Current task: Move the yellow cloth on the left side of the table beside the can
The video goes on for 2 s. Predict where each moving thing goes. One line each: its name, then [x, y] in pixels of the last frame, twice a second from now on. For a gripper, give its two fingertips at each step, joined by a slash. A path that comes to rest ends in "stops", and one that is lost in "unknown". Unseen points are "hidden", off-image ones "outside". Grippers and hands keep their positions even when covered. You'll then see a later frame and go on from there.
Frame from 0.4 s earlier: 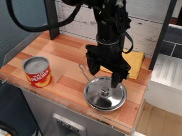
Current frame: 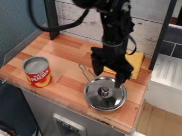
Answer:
yellow cloth: [123, 63] [123, 63] [119, 62] [99, 61] [80, 58]
robot gripper: [98, 75]/[117, 87] [110, 65]/[129, 73] [111, 62]/[128, 68] [89, 62]/[105, 68] [70, 59]/[86, 64]

